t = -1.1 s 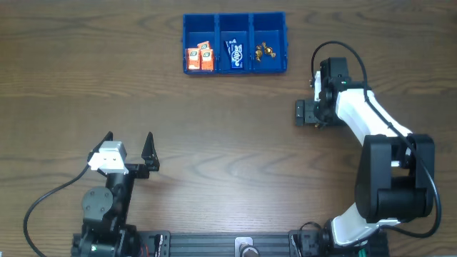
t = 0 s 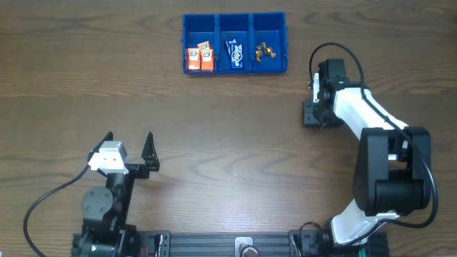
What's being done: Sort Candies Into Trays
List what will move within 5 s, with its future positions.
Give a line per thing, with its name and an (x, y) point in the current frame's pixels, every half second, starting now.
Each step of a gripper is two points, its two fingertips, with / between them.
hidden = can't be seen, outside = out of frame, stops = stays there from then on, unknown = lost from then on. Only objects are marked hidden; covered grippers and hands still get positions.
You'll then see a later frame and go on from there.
gold-wrapped candy: (321, 121) (321, 121) hidden hidden (267, 57) (268, 58) (268, 60) stops
robot's right gripper: (308, 119)/(322, 119) (313, 118)/(317, 118) (257, 57)/(263, 56) (266, 13)/(272, 13) (263, 37)/(268, 37) (255, 43)/(288, 42) (310, 62)/(352, 66) (317, 120)/(355, 124) (319, 128)/(356, 132) stops

